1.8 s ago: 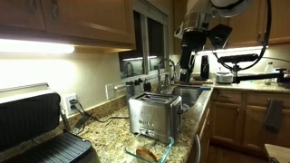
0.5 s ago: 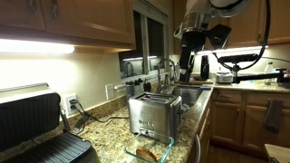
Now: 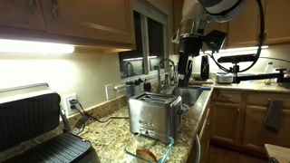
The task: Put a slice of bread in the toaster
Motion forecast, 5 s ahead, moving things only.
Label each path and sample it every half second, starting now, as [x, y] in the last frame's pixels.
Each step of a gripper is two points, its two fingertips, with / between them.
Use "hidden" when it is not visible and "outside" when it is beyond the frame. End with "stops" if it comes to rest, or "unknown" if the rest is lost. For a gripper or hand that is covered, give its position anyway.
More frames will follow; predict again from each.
gripper: [185, 87]/[181, 87] [181, 91]/[177, 92] [178, 94]/[174, 97] [172, 99]/[169, 103] [164, 108]/[161, 115] [157, 116]/[154, 125] [155, 120]/[153, 131] [153, 123]/[152, 135] [153, 127]/[151, 138] [148, 132]/[146, 144] [145, 136]/[141, 150]

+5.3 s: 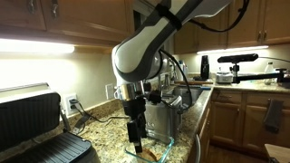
slice of brown bread: [146, 154] [146, 154] [146, 154] [146, 154] [146, 154] [147, 154] [143, 153] [140, 150] [139, 142] [139, 132] [140, 125]
gripper: [144, 138]/[140, 152] [145, 141]/[140, 155] [145, 142]/[140, 156] [145, 143]/[141, 156] [145, 146]/[141, 157] [144, 152]/[142, 157] [139, 150]/[138, 152] [136, 145]/[135, 147] [135, 137]/[134, 139] [136, 128]/[134, 129] [138, 121]/[136, 122]

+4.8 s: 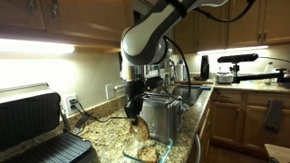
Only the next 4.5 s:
slice of brown bread: [140, 129] [142, 119] [145, 110] [145, 105] [146, 99] [146, 93] [148, 89] [152, 88] [154, 89] [158, 100]
gripper: [137, 124]/[135, 125] [140, 115]/[138, 116] [143, 105]/[141, 106] [144, 98]/[143, 99] [145, 96]/[144, 96] [145, 88]/[143, 88] [148, 84]/[146, 84] [152, 83]/[150, 83] [154, 84]/[153, 85] [156, 84]/[151, 86]

